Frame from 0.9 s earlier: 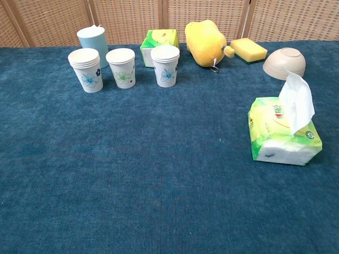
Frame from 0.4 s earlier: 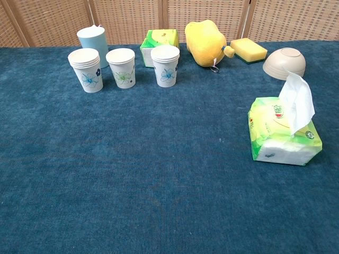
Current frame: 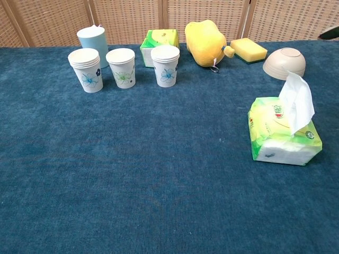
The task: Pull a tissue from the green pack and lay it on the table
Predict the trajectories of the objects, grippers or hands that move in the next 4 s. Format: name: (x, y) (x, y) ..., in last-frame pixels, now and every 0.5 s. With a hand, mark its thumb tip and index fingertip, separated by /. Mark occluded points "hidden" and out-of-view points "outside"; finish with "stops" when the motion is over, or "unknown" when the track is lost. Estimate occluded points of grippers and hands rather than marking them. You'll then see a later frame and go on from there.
white tissue: (296, 105) (298, 107) (302, 89) (306, 42) (254, 27) (172, 84) (134, 134) (130, 148) (131, 148)
five-fingered robot hand: (318, 37)/(338, 0) (306, 114)/(291, 80) (308, 75)/(301, 58) (311, 34)/(316, 30) (213, 1)/(219, 0) (172, 46)/(176, 42) (163, 79)/(149, 28) (244, 74)/(240, 0) outside

